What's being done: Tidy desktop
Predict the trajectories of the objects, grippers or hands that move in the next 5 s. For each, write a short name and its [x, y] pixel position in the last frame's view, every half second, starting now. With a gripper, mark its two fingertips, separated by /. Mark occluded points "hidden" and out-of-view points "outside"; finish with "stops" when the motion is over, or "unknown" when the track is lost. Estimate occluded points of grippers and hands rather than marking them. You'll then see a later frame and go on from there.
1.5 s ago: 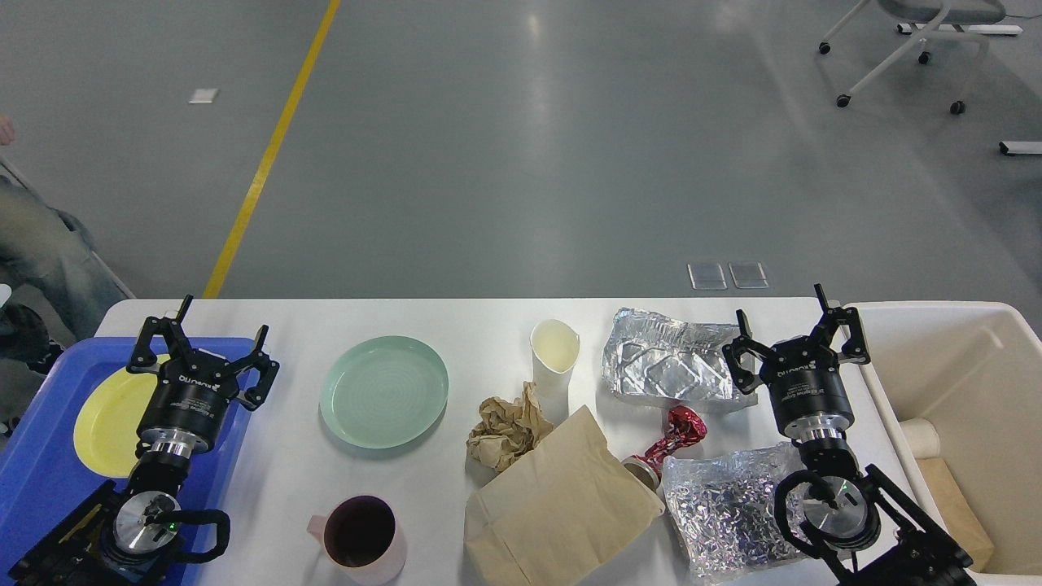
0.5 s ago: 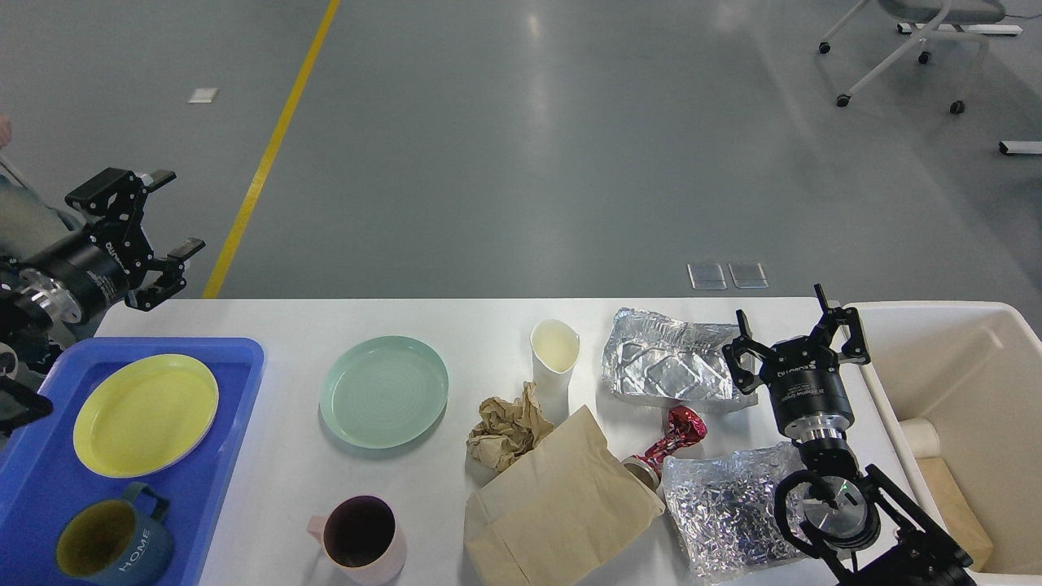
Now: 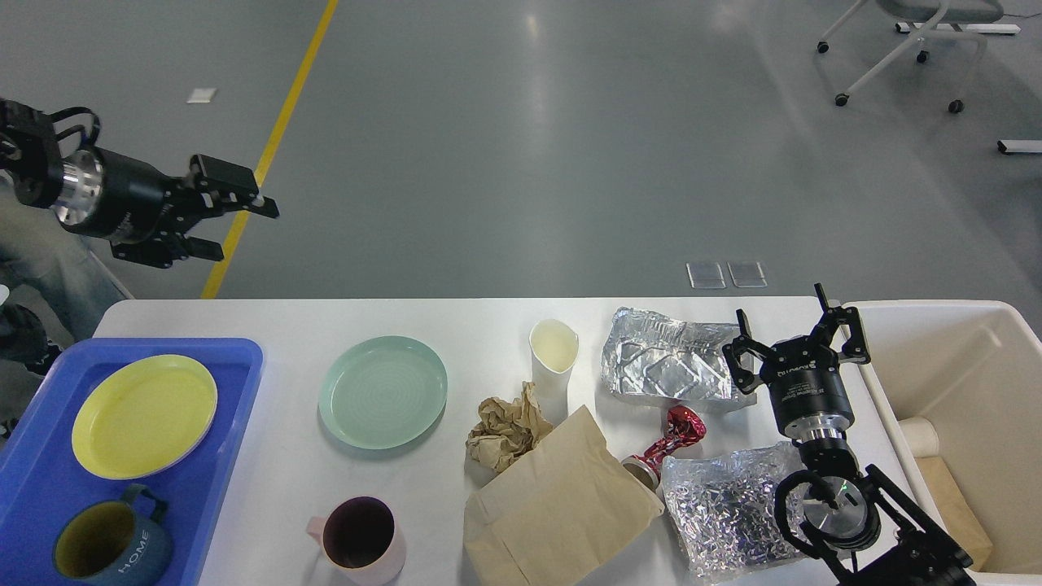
pink mug: [361, 540] [361, 540] [361, 540] [361, 540] [361, 540] [361, 540] [361, 540] [362, 543] [351, 523] [307, 426] [263, 329]
robot's left gripper: [276, 213]/[222, 250] [415, 267]/[339, 274] [366, 308]/[265, 310] [363, 356]/[269, 364] [373, 501]/[304, 526] [353, 535]/[289, 565] [368, 546]/[309, 571] [341, 557]/[331, 562] [326, 569]/[326, 569] [274, 478]/[274, 478] [212, 305]/[212, 305]

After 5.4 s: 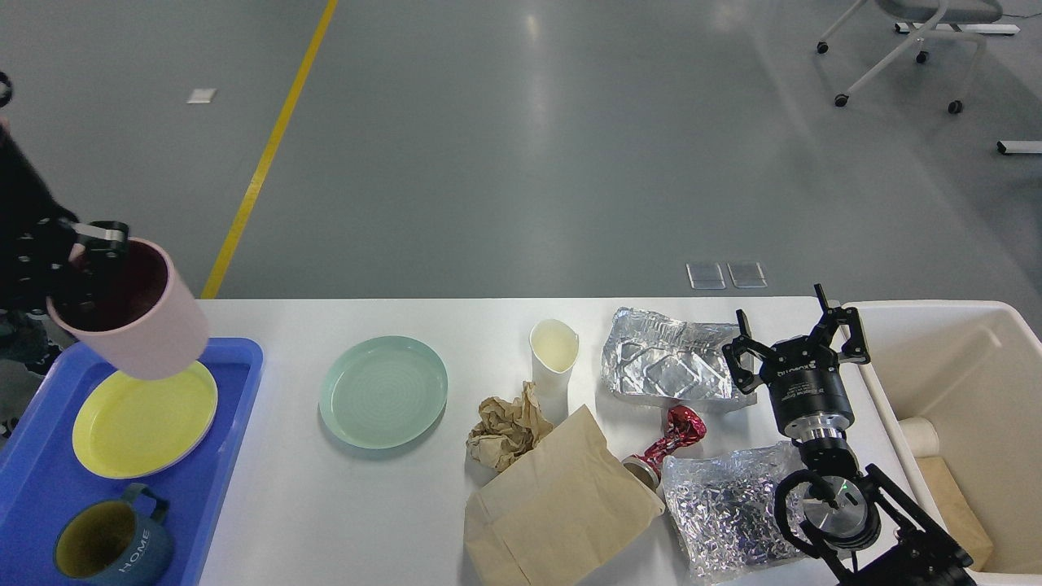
pink mug: [130, 309] [86, 388] [42, 466] [15, 520] [19, 533] [18, 546] stops
robot's left gripper: [89, 321]/[89, 321] outside outside outside outside [27, 547]/outside outside [125, 312]/[22, 319] [292, 300]/[182, 308] [321, 284]/[216, 292] [373, 358]/[299, 368]

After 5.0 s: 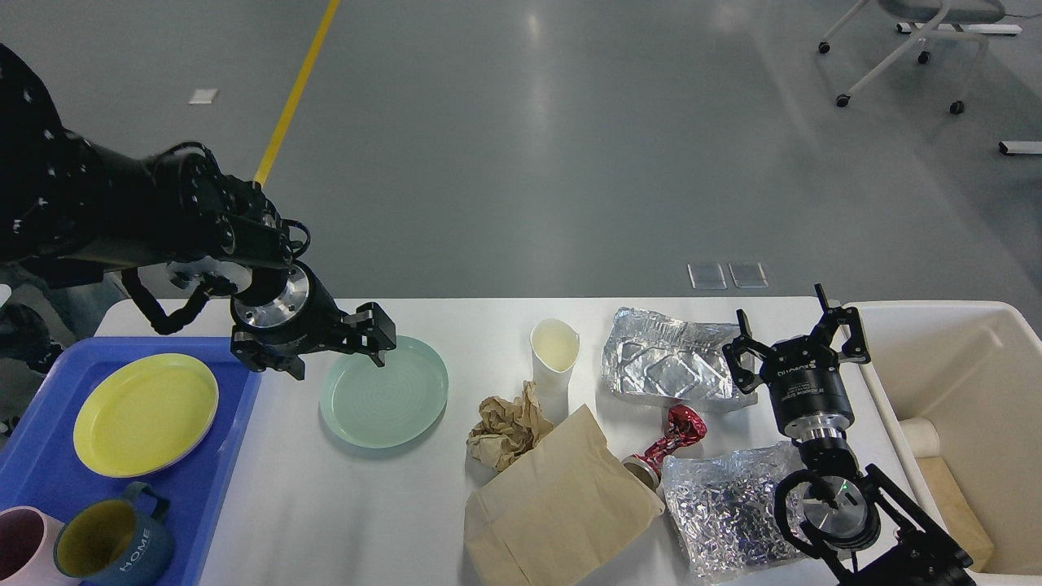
pale green plate: [384, 392] [384, 392] [384, 392] [384, 392] [384, 392] [384, 392] [384, 392] [390, 396] [396, 392] [374, 348] [318, 282]
robot's left gripper: [371, 355]/[297, 365] [405, 382]/[344, 407] [312, 400]/[256, 438] [333, 408]/[294, 432] [330, 414]/[304, 431] [335, 419]/[314, 433] [337, 424]/[321, 437] [330, 430]/[330, 430] [331, 426]/[331, 426] [299, 374]/[299, 374] [243, 288]/[243, 288]

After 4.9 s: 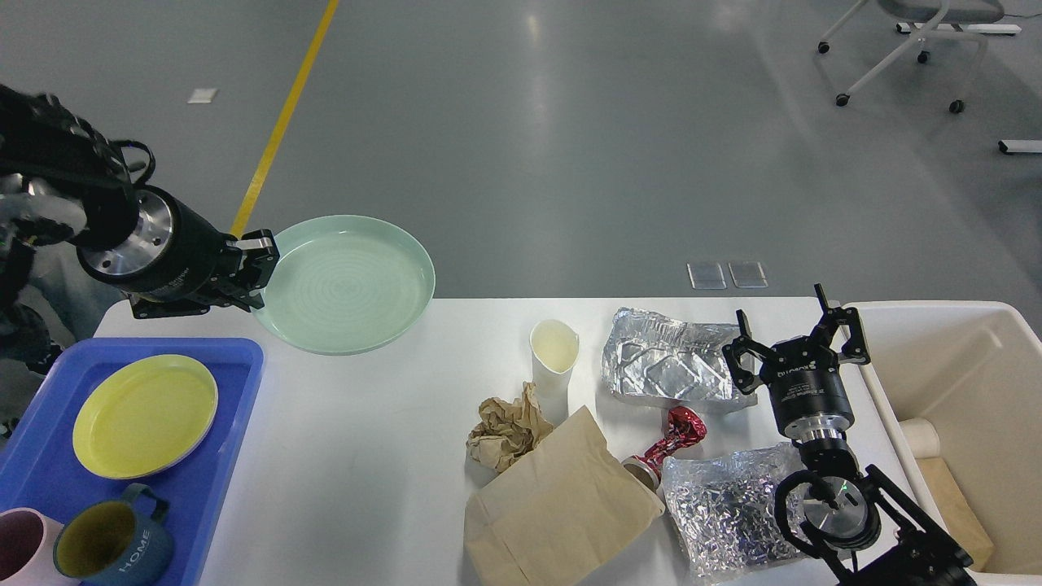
pale green plate: [344, 283] [220, 277] [148, 321] [120, 385] [134, 400] [147, 413] stops
robot's left gripper: [249, 300]/[249, 300] [167, 271]/[167, 271] [36, 377]/[36, 377] [40, 431]/[40, 431] [63, 455]/[63, 455] [72, 417]/[22, 466] [55, 370]/outside [127, 279]/[64, 326] [239, 169]/[249, 238] [171, 123]/[247, 167] [137, 148]/[216, 179]

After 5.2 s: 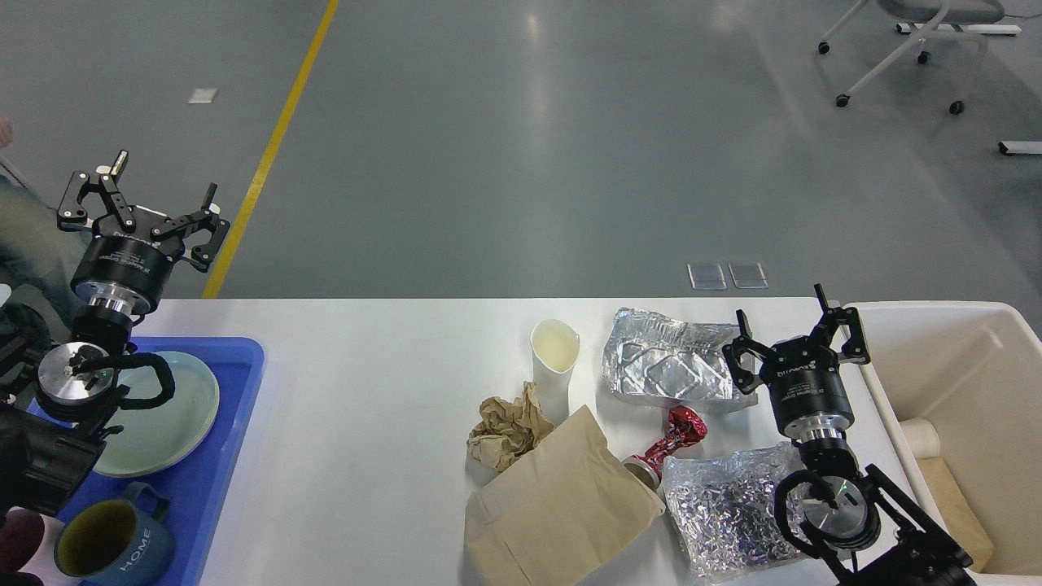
robot's left gripper: [138, 153]/[217, 186] [156, 213]/[232, 237] [179, 241]/[251, 263] [177, 263]/[251, 280] stops
robot's right gripper: [815, 275]/[745, 300] [816, 275]/[745, 300] [816, 275]/[745, 300] [816, 275]/[745, 300] [816, 275]/[745, 300] [815, 275]/[744, 300] [818, 264]/[746, 289] [843, 244]/[767, 269] [841, 245]/[766, 270] [855, 232]/[781, 262] [865, 249]/[793, 279]

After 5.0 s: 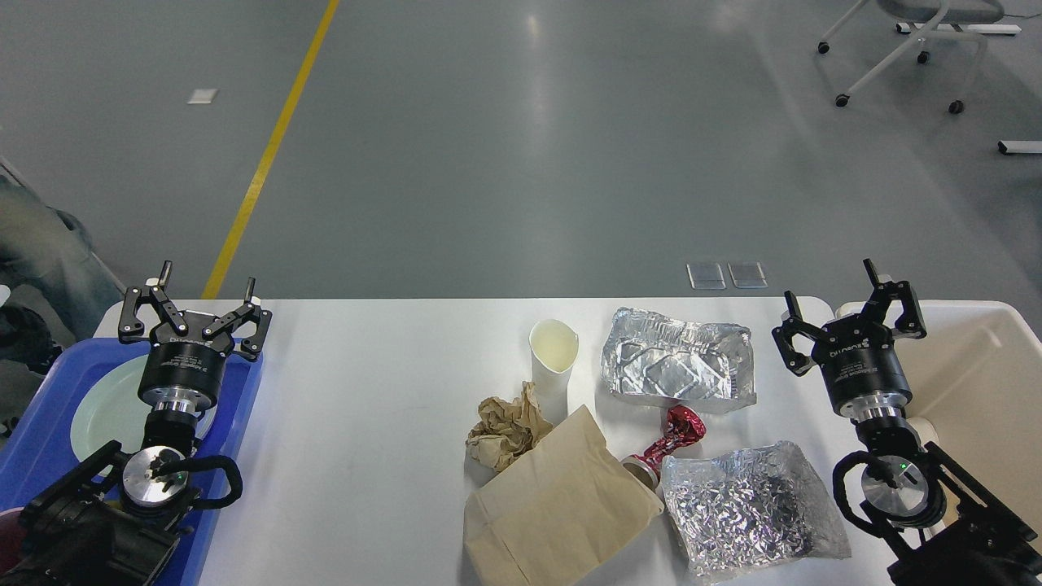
flat brown paper bag: [560, 506] [560, 506] [560, 506] [560, 506] [560, 506] [560, 506] [560, 507] [560, 509] [560, 512] [563, 520] [567, 530]
robot's right gripper: [864, 250]/[792, 280] [857, 262]/[786, 292] [814, 226]/[768, 280] [686, 247]/[736, 281] [720, 320]/[816, 310] [693, 354]/[798, 345] [548, 450]/[624, 479] [490, 444]/[549, 489] [492, 457]/[553, 499] [522, 473]/[580, 516] [531, 509]/[572, 542]

